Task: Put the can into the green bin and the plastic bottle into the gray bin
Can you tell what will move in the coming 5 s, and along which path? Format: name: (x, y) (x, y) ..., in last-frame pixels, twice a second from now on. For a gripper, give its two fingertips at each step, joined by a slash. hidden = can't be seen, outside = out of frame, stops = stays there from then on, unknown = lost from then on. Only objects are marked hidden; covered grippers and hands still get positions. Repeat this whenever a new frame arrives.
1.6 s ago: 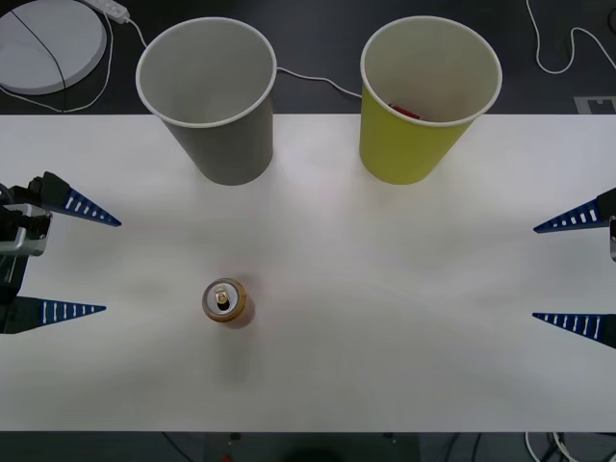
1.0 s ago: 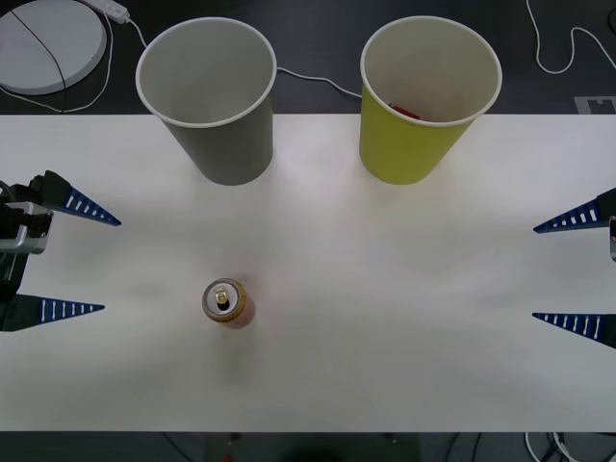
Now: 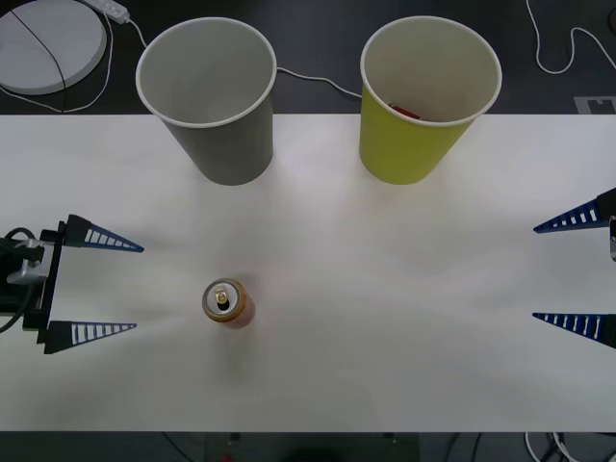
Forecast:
red and gold drink can: (228, 303) (228, 303) (228, 303) (228, 303) (228, 303) (228, 303) (226, 298) (223, 293) (216, 287) (174, 280) (148, 256)
robot's left gripper: (134, 324)/(142, 254) (145, 338)/(152, 270) (169, 345)/(171, 279) (196, 340)/(192, 277) (224, 336)/(216, 275) (251, 330)/(240, 270) (256, 322)/(245, 269) (253, 302)/(250, 287) (239, 297)/(236, 283) (197, 287)/(196, 273) (167, 266)/(167, 252)

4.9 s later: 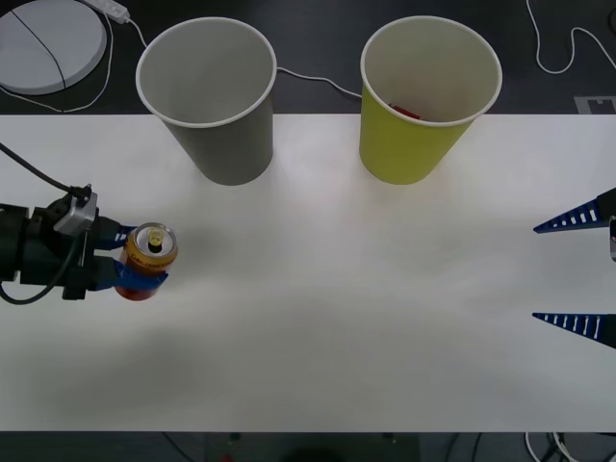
red and gold drink can: (145, 261) (162, 224) (178, 187) (199, 149) (277, 83) (355, 37) (389, 28) (423, 19) (436, 15) hidden hidden
robot's left gripper: (171, 270)/(171, 255) (154, 232)/(153, 218) (174, 211)/(171, 196) (231, 162)/(227, 149) (308, 95)/(300, 84) (380, 48)/(369, 38) (437, 28)/(423, 19) (452, 21)/(438, 14) (467, 24)/(431, 4) (472, 21)/outside (385, 31)/outside

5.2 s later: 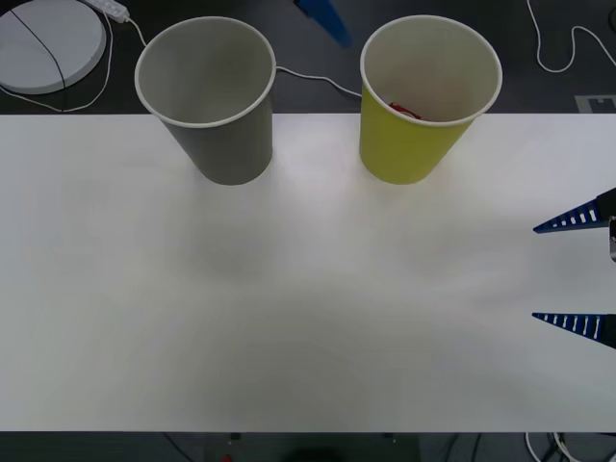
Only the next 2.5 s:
robot's left gripper: (342, 41)/(307, 2) (239, 101)/(223, 45) (153, 165)/(154, 96) (111, 216)/(122, 144) (95, 251)/(110, 177) (97, 268)/(110, 193)

